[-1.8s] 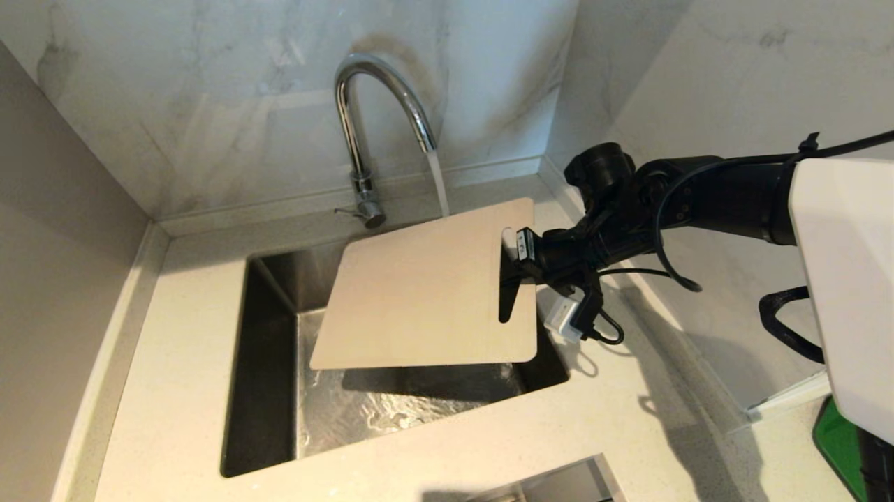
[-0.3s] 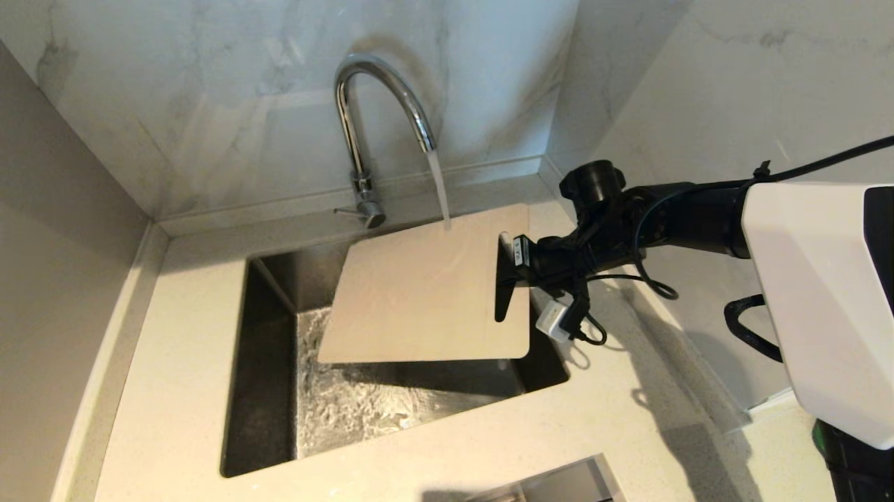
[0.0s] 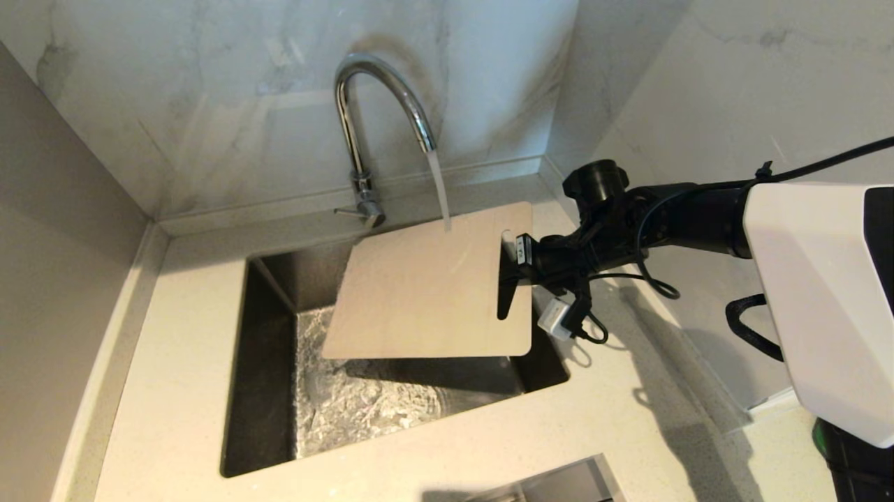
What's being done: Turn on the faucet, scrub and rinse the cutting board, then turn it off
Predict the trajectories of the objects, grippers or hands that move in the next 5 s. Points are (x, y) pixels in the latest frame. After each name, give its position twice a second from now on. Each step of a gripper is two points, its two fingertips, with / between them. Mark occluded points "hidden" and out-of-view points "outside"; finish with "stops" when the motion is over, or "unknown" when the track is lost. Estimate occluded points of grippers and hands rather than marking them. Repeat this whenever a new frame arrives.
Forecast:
beige cutting board: (437, 289) (437, 287) (436, 284) (435, 286) (435, 288) (437, 293) (440, 299) (444, 306) (449, 314) stops
robot's right gripper: (496, 283)/(492, 281) (496, 284)/(492, 282) (495, 279)/(491, 276) (495, 281)/(491, 278) (494, 284)/(490, 282) (496, 285)/(493, 282) (503, 296)/(499, 294) (512, 295)/(508, 292) (524, 304)/(519, 302) stops

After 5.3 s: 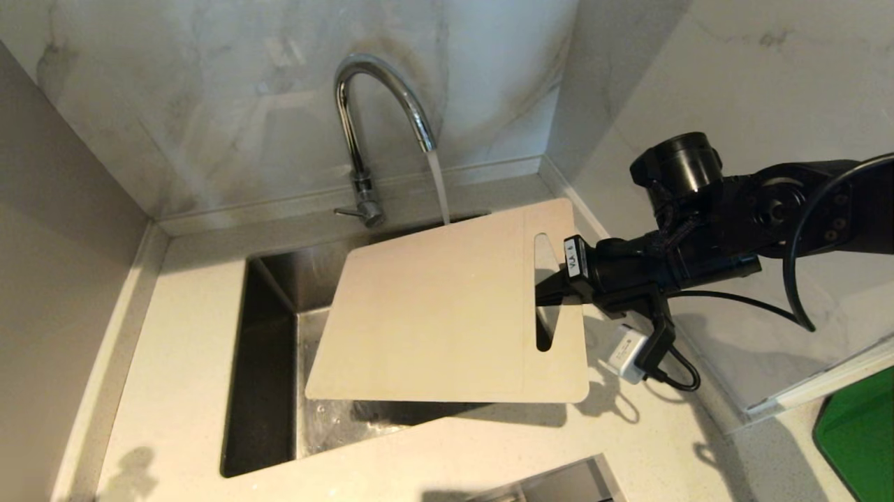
beige cutting board: (455, 311) (454, 310) (454, 310) (450, 316) (436, 335) (423, 355) (413, 369) stops
yellow and green sponge: hidden hidden hidden hidden hidden (250, 187) (314, 203) (394, 236) (420, 273) (430, 300) (419, 310)
robot's left gripper: outside outside outside outside (89, 171)/(91, 170) (184, 168)/(185, 167) (325, 179)/(326, 177) (397, 219)/(398, 218) (422, 258)/(423, 257) (430, 287)/(432, 286) (417, 301)/(419, 300)
robot's right gripper: (530, 301)/(526, 298) (530, 300)/(526, 297) (530, 300)/(526, 296) (529, 302)/(525, 298) (519, 317)/(514, 314) (507, 339)/(502, 336) (500, 351)/(495, 348) stops

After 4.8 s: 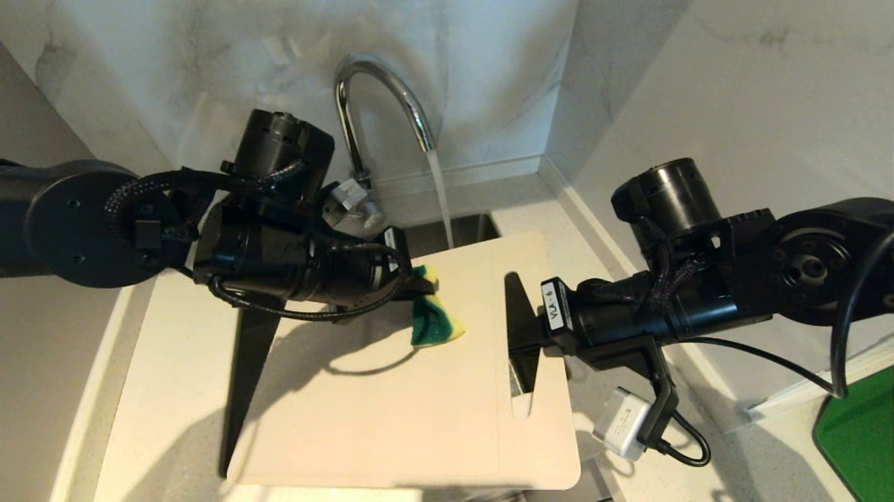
beige cutting board: (413, 372) (416, 370) (419, 368) (421, 365) (414, 363) (409, 371) (406, 382) (403, 392) stops
yellow and green sponge: (432, 308) (401, 312) (371, 317) (339, 321) (285, 317) (317, 299) (380, 275) (439, 254) (423, 269) (381, 280) (338, 285)
robot's left gripper: (426, 295)/(428, 294) (398, 307)/(400, 306) (364, 316)/(366, 316) (327, 321)/(328, 320) (271, 319)/(272, 318) (292, 268)/(293, 267) (370, 220)/(371, 219) (434, 237)/(436, 236) (415, 270)/(417, 269) (367, 286)/(369, 285) (329, 299)/(330, 299)
robot's right gripper: (502, 351)/(497, 349) (502, 351)/(498, 348) (503, 348)/(499, 345) (502, 346)/(498, 343) (503, 344)/(499, 341) (504, 345)/(500, 342) (498, 355)/(493, 352) (495, 368)/(491, 365) stops

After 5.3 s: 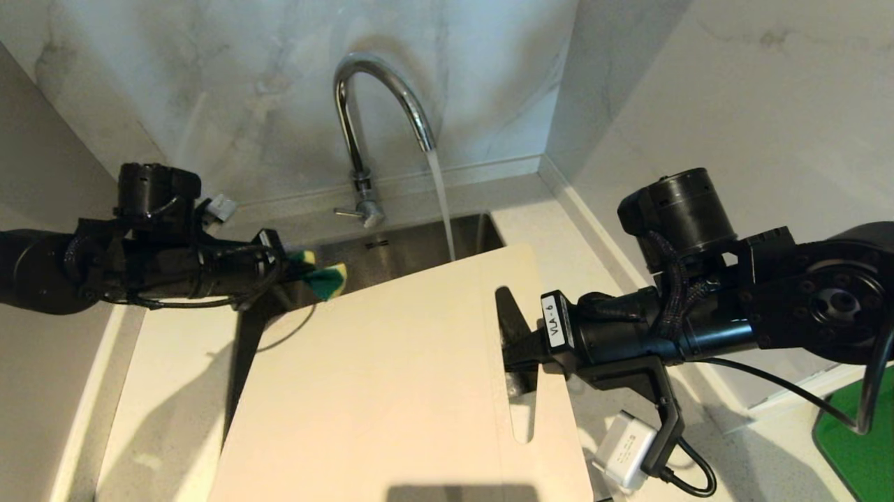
beige cutting board: (404, 397) (405, 399) (408, 397) (411, 397) (413, 397) (410, 396) (409, 393) (410, 390) (410, 380) (407, 357) (416, 334)
yellow and green sponge: (319, 275) (324, 216) (365, 248) (371, 298) (348, 311) (315, 324) (264, 334) (263, 320) (311, 295) (389, 343) (409, 362)
robot's left gripper: (309, 273)/(310, 272) (314, 202)/(315, 200) (374, 253)/(375, 252) (368, 287)/(369, 287) (336, 308)/(338, 307) (307, 313)/(308, 313) (257, 328)/(258, 328) (263, 302)/(264, 301) (314, 279)/(316, 278) (402, 324)/(404, 324) (420, 353)/(422, 352)
robot's right gripper: (496, 365)/(492, 362) (498, 366)/(494, 363) (500, 364)/(496, 361) (502, 365)/(498, 362) (504, 365)/(499, 362) (504, 364)/(500, 361) (506, 361)/(502, 358) (508, 361)/(503, 358) (502, 346)/(497, 343) (495, 341)/(491, 337) (493, 312)/(489, 309)

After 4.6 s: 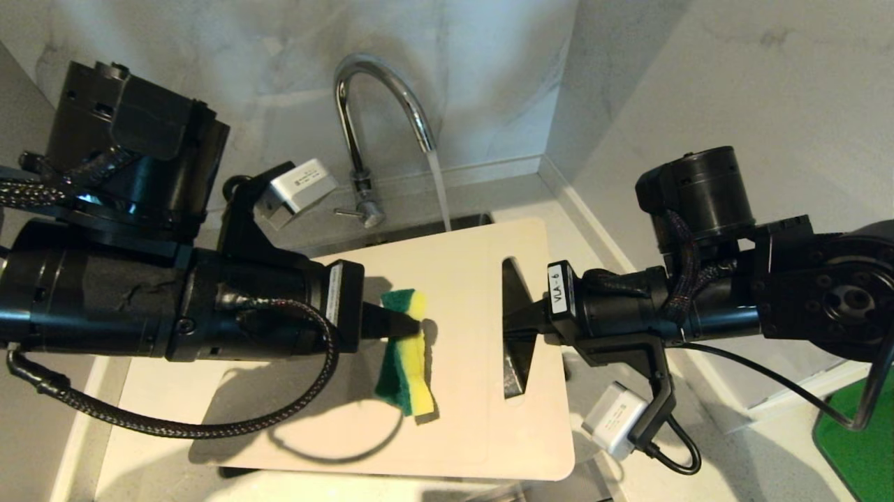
beige cutting board: (407, 353) (418, 329) (425, 322) (429, 324) (432, 325) (431, 323) (428, 322) (426, 325) (423, 335) (398, 353) (372, 372)
yellow and green sponge: (405, 353) (410, 365) (419, 365) (402, 361) (362, 367) (308, 380) (263, 383) (232, 352) (230, 284) (310, 253) (378, 280)
robot's left gripper: (411, 334)/(413, 334) (420, 350)/(422, 350) (421, 346)/(423, 346) (391, 347)/(393, 347) (352, 361)/(353, 360) (300, 372)/(301, 371) (252, 384)/(253, 383) (225, 355)/(227, 355) (222, 264)/(223, 263) (322, 237)/(323, 235) (380, 264)/(381, 263)
robot's right gripper: (495, 334)/(491, 331) (494, 307)/(489, 303) (498, 301)/(494, 298) (503, 300)/(499, 296) (508, 301)/(505, 297) (510, 299)/(507, 296) (513, 300)/(510, 296) (515, 300)/(511, 296) (515, 313)/(511, 309) (494, 332)/(490, 328) (476, 343)/(471, 339)

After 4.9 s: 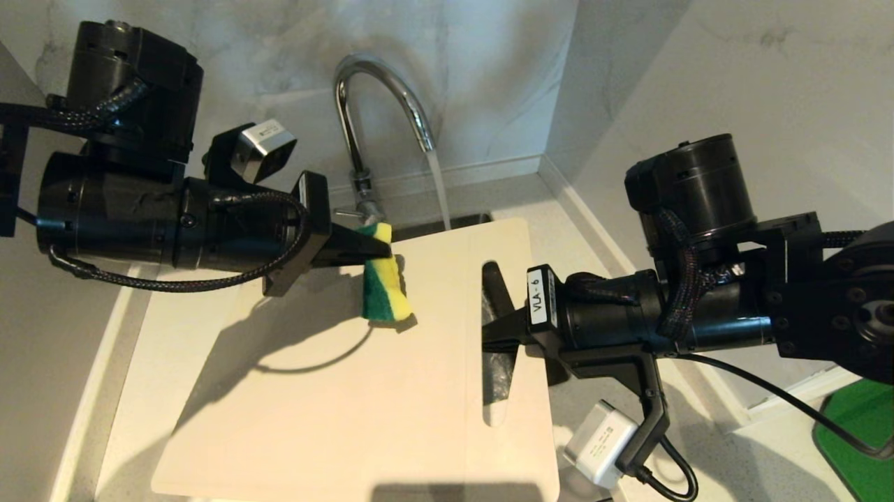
beige cutting board: (372, 372) (378, 373) (383, 373) (385, 368) (387, 367) (391, 373) (414, 375) (443, 346) (448, 323) (461, 293) (468, 273)
yellow and green sponge: (383, 275) (348, 311) (311, 346) (253, 370) (213, 368) (184, 302) (150, 207) (140, 181) (154, 180) (182, 198) (193, 204)
robot's left gripper: (382, 258)/(384, 257) (342, 311)/(344, 311) (303, 345)/(304, 344) (245, 370)/(246, 369) (206, 370)/(208, 369) (185, 297)/(186, 296) (141, 180)/(141, 178) (135, 165)/(135, 163) (150, 166)/(149, 165) (181, 186)/(181, 185) (191, 193)/(191, 191)
robot's right gripper: (476, 343)/(471, 339) (476, 342)/(472, 339) (478, 341)/(473, 337) (477, 334)/(473, 330) (483, 336)/(479, 333) (488, 342)/(483, 338) (506, 352)/(502, 348) (511, 319)/(506, 316) (513, 303)/(508, 300) (520, 276)/(515, 274) (528, 258)/(523, 256)

